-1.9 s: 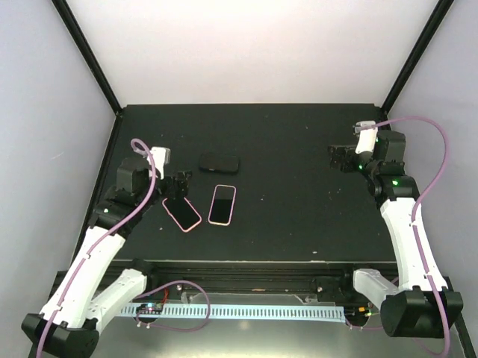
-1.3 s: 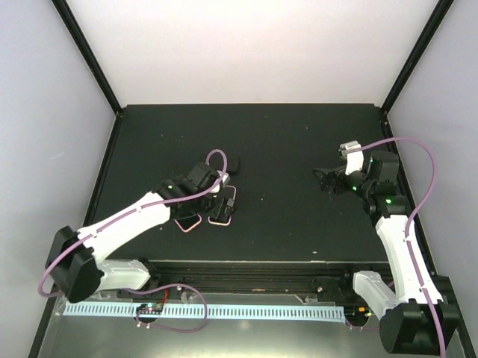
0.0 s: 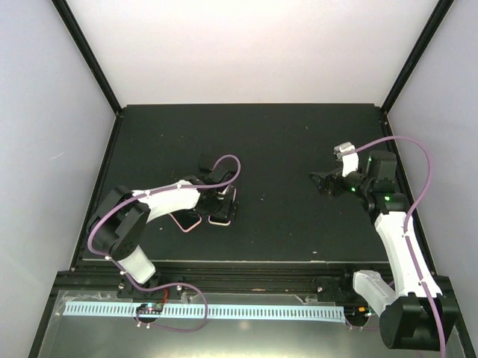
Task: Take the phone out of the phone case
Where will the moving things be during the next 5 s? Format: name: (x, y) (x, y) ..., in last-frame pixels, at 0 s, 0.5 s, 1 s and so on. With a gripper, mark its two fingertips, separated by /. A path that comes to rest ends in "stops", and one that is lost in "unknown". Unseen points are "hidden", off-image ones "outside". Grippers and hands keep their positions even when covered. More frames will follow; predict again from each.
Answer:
pale pink phone case: (222, 205) (237, 203) (240, 202) (240, 202) (242, 205) (245, 208) (248, 208) (255, 192) (256, 191) stops
magenta-edged phone: (222, 205) (237, 203) (240, 202) (240, 202) (242, 205) (245, 208) (248, 208) (255, 192) (256, 191) stops
left gripper: (238, 203)/(232, 219) (244, 195)/(237, 212) (204, 188)/(202, 208) (189, 184)/(188, 204) (189, 183)/(188, 202) (190, 182)/(189, 201) (197, 183)/(195, 201) (234, 192)/(229, 203) (243, 185)/(242, 195) (246, 181)/(247, 189) (246, 181)/(247, 189)
right gripper: (310, 175)/(321, 194) (308, 174)/(319, 191) (271, 187)/(282, 198) (243, 196)/(254, 205) (239, 202)/(252, 211) (241, 208)/(255, 217) (245, 212)/(258, 220) (258, 205)/(268, 213) stops

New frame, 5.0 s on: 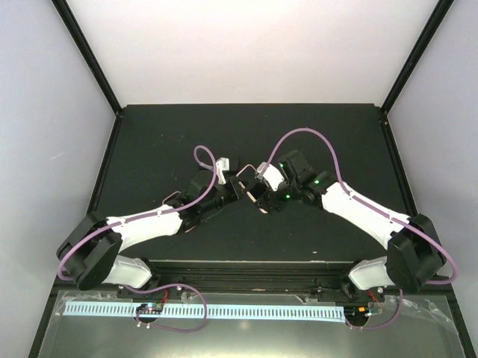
pale pink phone case: (256, 189) (249, 186) (244, 204) (245, 207) (244, 207) (245, 201) (245, 199) (244, 202) (243, 205) stops
magenta-edged phone: (256, 189) (249, 186) (244, 204) (245, 207) (244, 207) (245, 201) (245, 199) (244, 202) (243, 205) stops
left gripper: (246, 181)/(246, 189) (248, 177)/(245, 184) (244, 196)/(240, 200) (243, 199)/(240, 203) (245, 198)/(241, 202) (246, 199)/(242, 203) (246, 197)/(243, 201) (245, 201)/(241, 204) stops
right gripper: (257, 201)/(267, 211) (258, 200)/(268, 212) (264, 203)/(266, 222) (259, 223)/(264, 227) (253, 217)/(259, 219) (254, 211)/(259, 214) (256, 215)/(261, 218) (263, 214)/(264, 225) (264, 215)/(263, 229) (264, 220)/(263, 232) (262, 219)/(263, 228)

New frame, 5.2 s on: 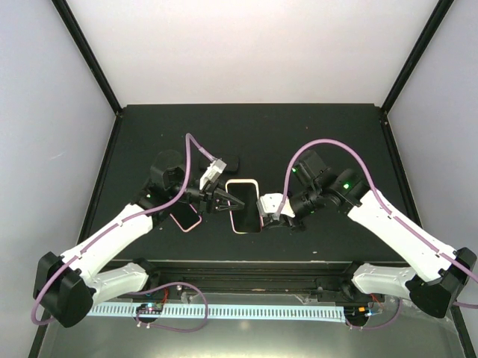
pale pink phone case: (244, 207) (244, 199) (243, 192) (242, 191) (253, 183) (270, 175) (284, 181) (287, 190) stops
magenta-edged phone: (244, 207) (244, 199) (243, 192) (242, 191) (253, 183) (269, 175) (282, 181) (285, 190) stops
left gripper: (245, 204)/(241, 207) (245, 197)/(241, 200) (244, 191)/(241, 195) (242, 189)/(239, 193) (243, 174)/(239, 180) (247, 165)/(242, 175) (266, 198)/(262, 207) (279, 201)/(285, 208) (283, 195)/(290, 202) (283, 192)/(290, 198) (281, 191)/(289, 196)
right gripper: (261, 218)/(264, 226) (263, 209)/(264, 217) (263, 201)/(264, 209) (261, 198)/(264, 206) (270, 192)/(273, 199) (281, 185)/(284, 191) (290, 190)/(292, 196) (292, 196)/(294, 202) (296, 192)/(297, 198) (295, 189)/(297, 195) (293, 186)/(296, 192)

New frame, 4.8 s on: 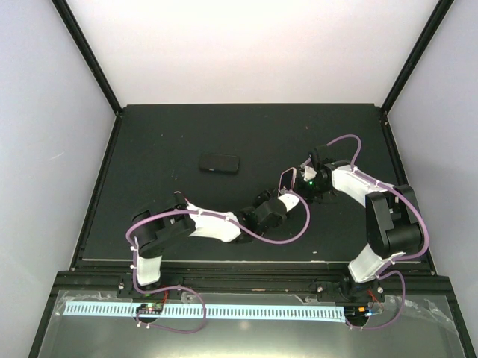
pale pink phone case: (288, 186) (287, 187) (285, 184) (282, 181) (281, 178) (283, 174) (304, 168) (340, 162) (344, 158) (344, 163) (344, 163)
magenta-edged phone: (287, 186) (285, 187) (284, 184) (281, 181) (278, 179) (273, 179) (255, 190) (252, 199) (252, 203) (253, 204) (261, 191)
left gripper: (282, 191)/(289, 196) (281, 191)/(288, 195) (279, 190)/(286, 194) (276, 189)/(283, 192) (272, 186)/(280, 190) (266, 185)/(273, 188) (246, 196)/(252, 199) (242, 205)/(247, 208) (242, 209)/(247, 212) (244, 210)/(249, 214) (253, 201)/(259, 205)
right gripper: (294, 186)/(296, 192) (293, 186)/(295, 192) (291, 184)/(294, 189) (288, 182)/(291, 188) (286, 182)/(289, 188) (288, 182)/(290, 188) (308, 176)/(311, 183) (346, 170)/(349, 174) (350, 162)/(353, 167) (348, 163)/(352, 170) (318, 162)/(322, 170)

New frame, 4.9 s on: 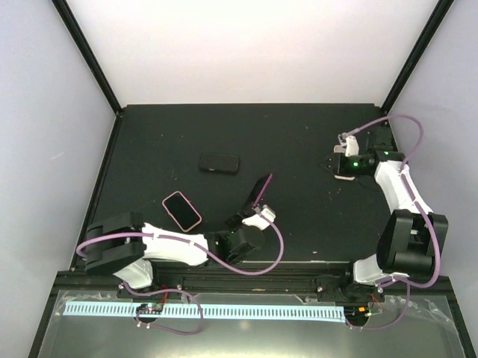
magenta-edged phone: (258, 194) (277, 174) (281, 167) (289, 150) (284, 168) (275, 172) stops
black phone in black case: (219, 163) (219, 163) (219, 163) (219, 163) (219, 163) (219, 163) (219, 163) (219, 163) (219, 163) (220, 164) (229, 177)
left gripper: (249, 204)/(255, 207) (271, 189)/(276, 193) (278, 183)/(282, 186) (268, 176)/(273, 193) (251, 204)/(261, 216) (246, 218)/(239, 234) (224, 183)/(225, 201) (213, 148)/(220, 162) (218, 128)/(223, 141) (224, 135)/(227, 148) (238, 186)/(222, 187)
right gripper: (323, 163)/(326, 171) (293, 160)/(297, 166) (288, 163)/(293, 167) (297, 148)/(300, 153) (291, 161)/(294, 166) (280, 168)/(284, 174) (291, 156)/(290, 164) (297, 182)/(306, 191) (296, 184)/(306, 193) stops

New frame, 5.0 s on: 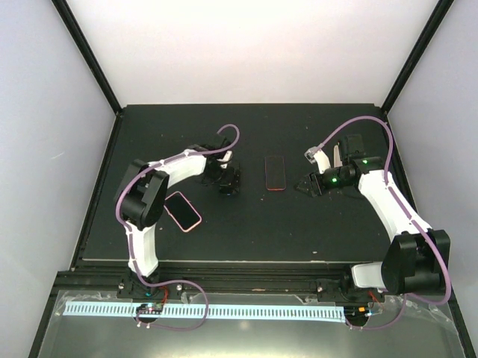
black phone in black case: (229, 177) (229, 177) (229, 177) (229, 178) (226, 180) (238, 180) (240, 175) (240, 172) (240, 172) (256, 171) (264, 181)
left gripper: (239, 189)/(221, 190) (246, 166)/(224, 164) (245, 174)/(215, 172) (243, 173)/(219, 173) (239, 174)/(233, 179) (248, 177)/(245, 184) (249, 173)/(248, 181) (249, 173)/(247, 180) (249, 170)/(248, 178) (237, 179)/(232, 188) (237, 190)/(229, 199)
right gripper: (295, 186)/(306, 195) (296, 186)/(307, 194) (297, 187)/(307, 195) (296, 186)/(307, 194) (296, 179)/(306, 188) (274, 170)/(285, 179) (257, 183)/(268, 191) (250, 183)/(260, 192) (252, 180)/(261, 190) (269, 181)/(276, 187) (278, 192)/(283, 195)

